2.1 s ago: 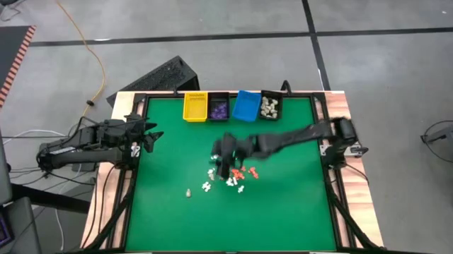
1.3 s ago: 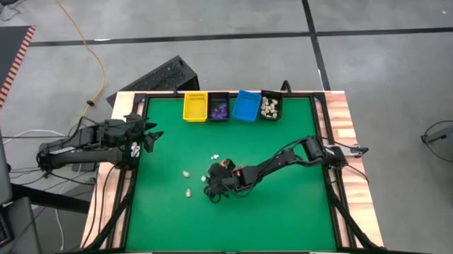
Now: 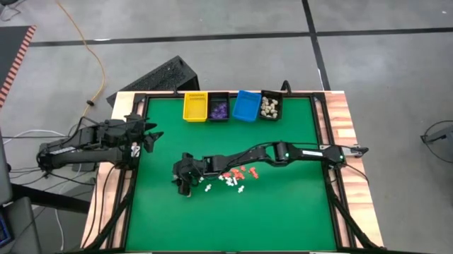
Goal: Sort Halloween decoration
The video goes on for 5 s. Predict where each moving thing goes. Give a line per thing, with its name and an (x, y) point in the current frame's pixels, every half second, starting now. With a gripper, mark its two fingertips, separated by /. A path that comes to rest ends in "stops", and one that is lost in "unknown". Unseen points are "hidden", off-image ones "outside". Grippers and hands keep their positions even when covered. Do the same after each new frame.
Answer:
small beige skull: (176, 176) (175, 174) hidden hidden hidden hidden hidden (266, 103) stops
robot's right gripper: (172, 182)/(173, 172) (176, 178)/(177, 174) (178, 156)/(179, 151) (230, 115)/(232, 110) (264, 110)/(266, 107) (266, 109)/(272, 104) (230, 126)/(234, 119) (203, 160)/(205, 150) (180, 185)/(182, 174) (177, 199)/(177, 188) (183, 201)/(182, 190)

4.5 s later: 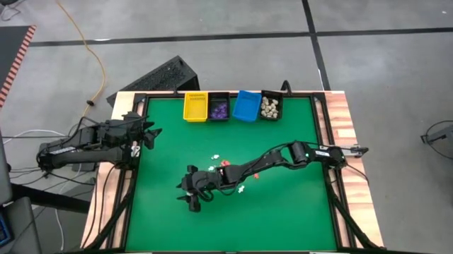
robot's right gripper: (177, 199)/(177, 188) (183, 201)/(182, 190) (187, 202)/(188, 192) (188, 198)/(188, 194) (184, 193)/(185, 189) (182, 167)/(184, 162) (203, 128)/(204, 123) (244, 102)/(246, 98) (268, 105)/(271, 102) (262, 103)/(269, 98) (243, 119)/(243, 119)

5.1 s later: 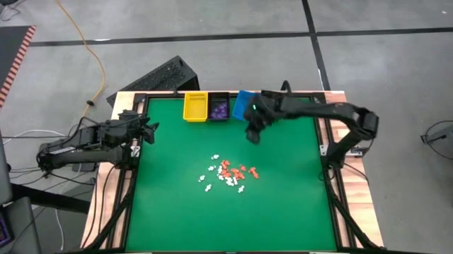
small orange decoration: (256, 175) (255, 175) (254, 175) (254, 173) (251, 166) (251, 117) (249, 99) hidden hidden hidden (251, 116)
robot's right gripper: (245, 130)/(245, 129) (260, 160)/(261, 157) (253, 177)/(259, 170) (254, 177)/(257, 174) (251, 168)/(252, 166) (251, 119)/(252, 119) (248, 101)/(250, 100) (239, 112)/(244, 108) (253, 164)/(253, 156) (250, 176)/(249, 168) (250, 175)/(250, 171)

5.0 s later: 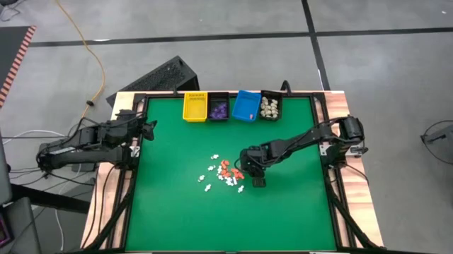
small orange decoration: hidden (239, 165) (239, 165) (239, 165) (239, 165) (239, 165) (239, 165) hidden hidden hidden (246, 105)
robot's right gripper: (250, 175)/(250, 171) (244, 165)/(244, 163) (245, 106)/(246, 105) (247, 100)/(249, 98) (242, 106)/(247, 101) (235, 150)/(236, 143) (237, 159)/(239, 152) (234, 166)/(237, 159) (237, 168)/(240, 164) (238, 151)/(239, 150) (248, 102)/(249, 101)

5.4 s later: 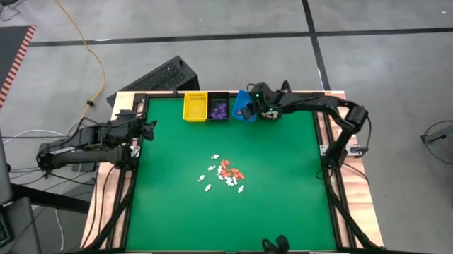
small orange decoration: (226, 163) (226, 163) (226, 163) (226, 163) (225, 160) (229, 126) hidden (241, 107) hidden (241, 108) (241, 108)
robot's right gripper: (246, 107)/(249, 105) (235, 115)/(239, 110) (226, 157)/(228, 149) (226, 166)/(227, 159) (227, 159)/(228, 157) (227, 133)/(228, 132) (245, 95)/(246, 95) (243, 102)/(249, 100) (225, 128)/(228, 122) (235, 169)/(236, 162) (240, 175)/(241, 168)

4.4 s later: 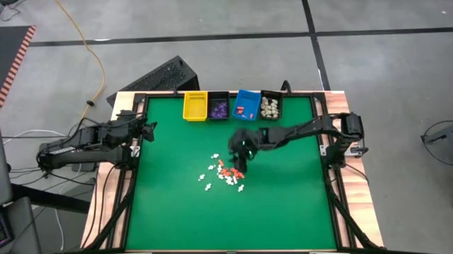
robot's right gripper: (228, 161)/(229, 154) (239, 175)/(241, 168) (237, 179)/(239, 172) (239, 179)/(240, 174) (240, 174)/(240, 174) (243, 175)/(244, 173) (239, 182)/(241, 172) (240, 179)/(241, 175) (241, 177)/(241, 177) (240, 163)/(240, 163) (241, 182)/(244, 173)

